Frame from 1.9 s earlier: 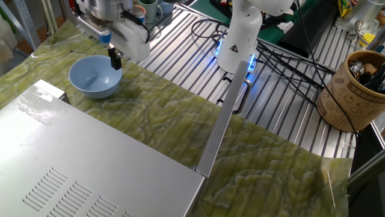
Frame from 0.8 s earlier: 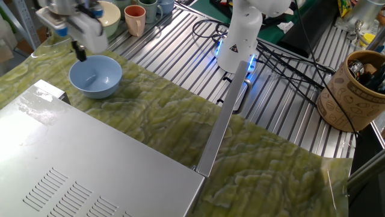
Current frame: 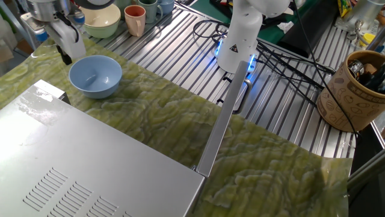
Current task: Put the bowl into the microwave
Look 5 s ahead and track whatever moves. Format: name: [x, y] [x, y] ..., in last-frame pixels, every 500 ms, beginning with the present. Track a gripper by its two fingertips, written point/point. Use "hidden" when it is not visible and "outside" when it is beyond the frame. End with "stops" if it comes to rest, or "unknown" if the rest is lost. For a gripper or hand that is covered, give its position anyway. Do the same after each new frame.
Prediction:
gripper: [68, 63]/[68, 63] [67, 62]/[67, 62] [73, 65]/[73, 65] [77, 64]/[77, 64] [78, 64]/[78, 64] [80, 63]/[80, 63] [81, 61]/[81, 61] [81, 60]/[81, 60] [81, 58]/[81, 58] [85, 57]/[85, 57] [87, 56]/[87, 56]

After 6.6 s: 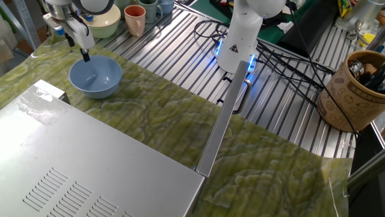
gripper: [87, 56]/[87, 56] [75, 52]/[88, 64] [77, 56]/[90, 68] [79, 59]/[92, 71] [80, 62]/[93, 73] [80, 62]/[93, 73] [80, 62]/[93, 73] [80, 62]/[93, 73] [80, 62]/[93, 73] [88, 66]/[88, 67] [90, 59]/[90, 60]

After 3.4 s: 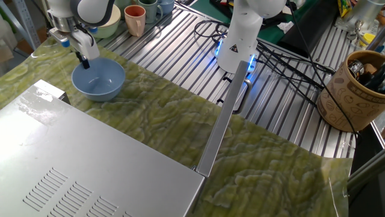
blue bowl: [98, 80] [99, 80] [99, 79] [99, 77] [98, 76] [93, 79] [97, 79] [101, 80] [105, 80] [114, 82] [124, 85]
gripper: [80, 62]/[93, 73] [80, 62]/[93, 73] [87, 68]/[87, 68] [89, 63]/[89, 63] [90, 59]/[91, 60] [89, 61]/[89, 61] [86, 62]/[86, 62] [86, 62]/[86, 62] [90, 63]/[90, 63] [104, 66]/[105, 66] [111, 67]/[111, 67]

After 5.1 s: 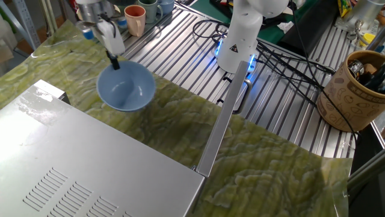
blue bowl: [126, 86] [130, 88] [134, 91] [134, 97] [132, 108] [134, 111] [138, 111] [139, 113] [140, 116] [139, 120] [136, 127]
gripper: [117, 69]/[117, 69] [125, 73]/[125, 73] [124, 74]/[125, 74] [127, 80]/[128, 80] [127, 90]/[128, 91] [130, 93]/[130, 93] [131, 92]/[131, 92] [132, 95]/[132, 95] [135, 95]/[135, 96] [136, 104]/[136, 104] [131, 108]/[131, 108]

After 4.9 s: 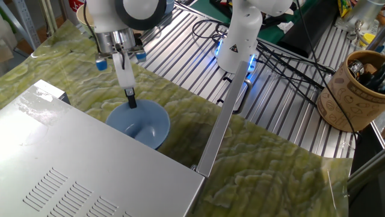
blue bowl: [137, 127] [133, 129] [135, 134] [137, 134] [138, 134] [138, 135] [138, 135] [138, 135] [138, 136] [134, 141] [131, 145]
gripper: [134, 107]/[134, 108] [130, 110]/[130, 110] [134, 113]/[134, 114] [134, 114]/[134, 114] [135, 114]/[135, 114] [136, 114]/[136, 114] [141, 114]/[141, 114] [143, 114]/[143, 114] [144, 118]/[144, 118] [144, 124]/[143, 124] [140, 127]/[140, 127]

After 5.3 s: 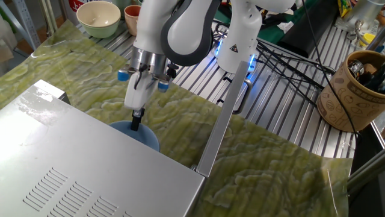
blue bowl: [129, 147] [130, 151] [127, 154] [122, 157] [123, 159] hidden hidden hidden hidden hidden hidden
gripper: [136, 130]/[136, 131] [137, 133]/[137, 134] [136, 136]/[136, 136] [133, 141]/[132, 141] [134, 142]/[133, 143] [134, 147]/[134, 147] stops

